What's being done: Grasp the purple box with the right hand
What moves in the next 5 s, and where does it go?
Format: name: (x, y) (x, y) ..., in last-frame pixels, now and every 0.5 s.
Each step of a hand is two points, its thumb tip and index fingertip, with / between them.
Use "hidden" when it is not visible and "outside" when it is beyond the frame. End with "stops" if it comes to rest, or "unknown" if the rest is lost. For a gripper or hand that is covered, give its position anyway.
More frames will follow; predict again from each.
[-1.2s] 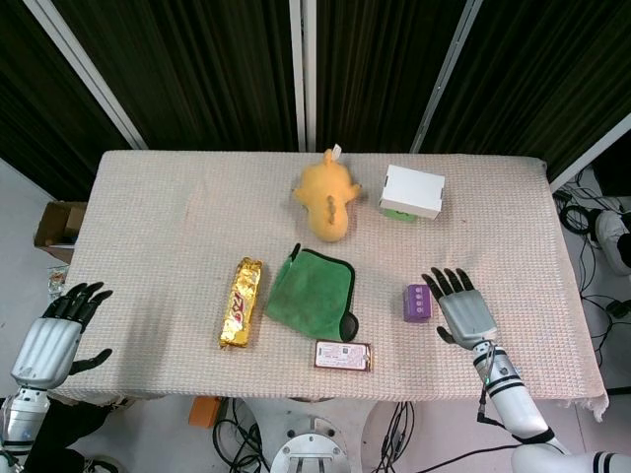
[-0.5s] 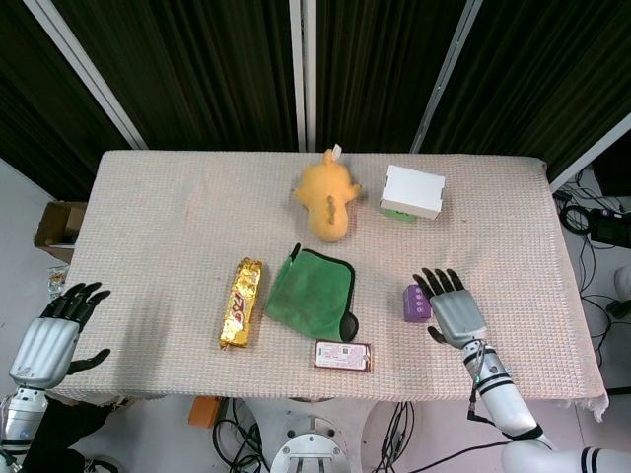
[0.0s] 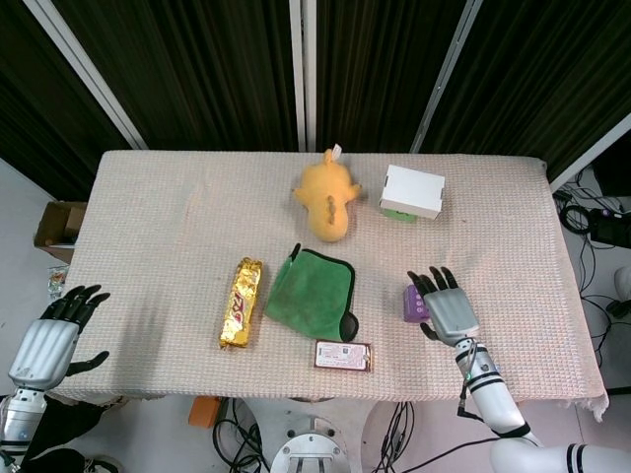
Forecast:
small purple box: (417, 303) (417, 303) (419, 304) (439, 312) (443, 314) (437, 312) (426, 309) (410, 306) stops
right robot hand: (421, 324)/(408, 272) (418, 319)/(405, 267) (420, 320)/(416, 266) (441, 329)/(436, 276) (443, 334)/(433, 278) (434, 330)/(424, 274) (421, 324)/(414, 269) (410, 322)/(410, 266) (415, 322)/(415, 267) (436, 329)/(435, 269) (458, 335)/(458, 270)

